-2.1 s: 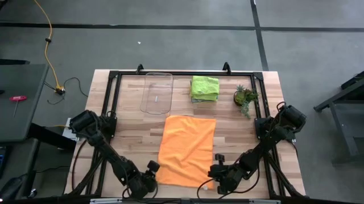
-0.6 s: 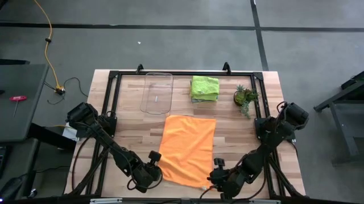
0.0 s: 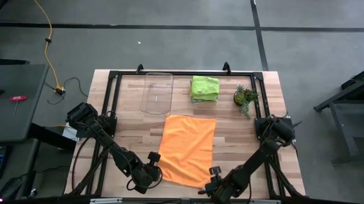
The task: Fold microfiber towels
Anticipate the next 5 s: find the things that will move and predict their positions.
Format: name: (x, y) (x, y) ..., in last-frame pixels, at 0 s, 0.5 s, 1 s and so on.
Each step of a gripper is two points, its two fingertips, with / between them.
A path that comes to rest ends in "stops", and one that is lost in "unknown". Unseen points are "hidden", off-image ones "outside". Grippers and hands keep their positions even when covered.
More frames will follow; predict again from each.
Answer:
orange microfiber towel: (186, 151) (186, 151) (186, 151) (186, 150) (187, 146) (188, 138) (189, 135) stops
robot's left gripper: (158, 175)/(158, 175) (158, 175)/(158, 175) (158, 175)/(158, 175) (156, 177)/(156, 177) (159, 161)/(159, 161) (168, 132)/(168, 132) (168, 120)/(168, 120) (167, 113)/(167, 113) (168, 113)/(168, 113) (169, 111)/(170, 113) (167, 111)/(168, 116)
robot's right gripper: (213, 192)/(211, 186) (212, 191)/(211, 186) (210, 188)/(210, 187) (210, 187)/(210, 187) (211, 167)/(211, 167) (212, 146)/(212, 146) (216, 132)/(216, 132) (215, 128)/(215, 128) (215, 129)/(215, 129) (214, 128)/(215, 127) (218, 118)/(223, 114)

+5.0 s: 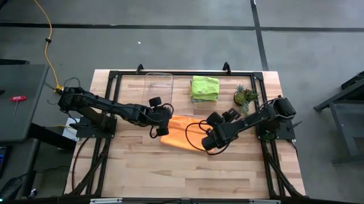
orange microfiber towel: (189, 133) (189, 133) (189, 134) (185, 142) (182, 151) stops
robot's left gripper: (167, 111)/(168, 116) (169, 130)/(170, 131) (173, 136)/(173, 136) (168, 147)/(168, 147) (165, 156)/(165, 156) (161, 153)/(161, 153) (164, 149)/(164, 149) (166, 136)/(166, 136) (166, 149)/(166, 149) (171, 154)/(171, 154) (173, 154)/(173, 154)
robot's right gripper: (218, 118)/(223, 114) (223, 126)/(223, 125) (208, 138)/(208, 138) (205, 151)/(205, 151) (206, 161)/(206, 161) (191, 162)/(191, 162) (193, 164)/(193, 164) (194, 166)/(194, 166) (194, 166)/(194, 166) (193, 166)/(193, 166) (192, 161)/(192, 161)

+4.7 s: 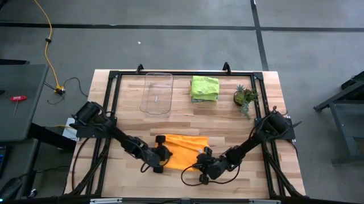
robot's right gripper: (193, 166)/(193, 166) (191, 159)/(191, 159) (200, 165)/(200, 165) (203, 152)/(203, 152) (195, 149)/(195, 149) (197, 143)/(197, 143) (193, 129)/(193, 129) (188, 143)/(188, 143) (186, 143)/(186, 143) (183, 138)/(183, 138) (179, 129)/(179, 129)

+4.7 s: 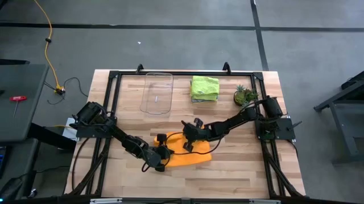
orange microfiber towel: (183, 147) (183, 147) (183, 147) (183, 147) (183, 147) (183, 147) (183, 147) (201, 146) (214, 144) (210, 144) (203, 144)
robot's left gripper: (174, 152)/(174, 152) (174, 152)/(174, 152) (174, 152)/(174, 152) (174, 152)/(174, 152) (175, 151)/(175, 151) (174, 151)/(174, 151) (168, 149)/(168, 149) (155, 146)/(155, 146) stops
robot's right gripper: (183, 135)/(183, 135) (177, 139)/(177, 139) (193, 140)/(193, 140) (211, 146)/(215, 142) (204, 144)/(211, 139) (205, 145)/(210, 142) (206, 144)/(207, 144) (224, 141)/(224, 141) (239, 140)/(239, 140) (219, 140)/(219, 140) (205, 139)/(205, 139)

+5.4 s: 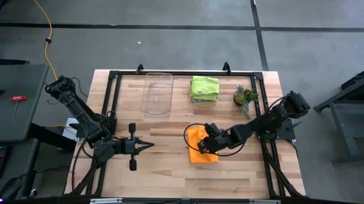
robot's right gripper: (201, 141)/(201, 141) (197, 142)/(198, 142) (193, 147)/(197, 140) (206, 144)/(211, 137) (211, 141)/(212, 141) (209, 138)/(209, 138) (206, 141)/(206, 141) (202, 149)/(202, 149) (197, 156)/(197, 156) (195, 151)/(196, 149) (194, 154)/(196, 146)

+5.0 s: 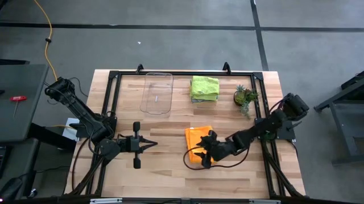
orange microfiber towel: (201, 144) (201, 144) (201, 144) (201, 144) (201, 144) (201, 144) (202, 144) (203, 144) (205, 138) (206, 124) (200, 103)
robot's right gripper: (194, 154)/(196, 146) (212, 145)/(216, 138) (223, 150)/(229, 145) (217, 153)/(223, 148) (210, 144)/(217, 140) (208, 147)/(215, 144) (209, 148)/(215, 145) (214, 145)/(214, 145) (216, 137)/(216, 137) (210, 117)/(210, 116) (205, 93)/(205, 93)

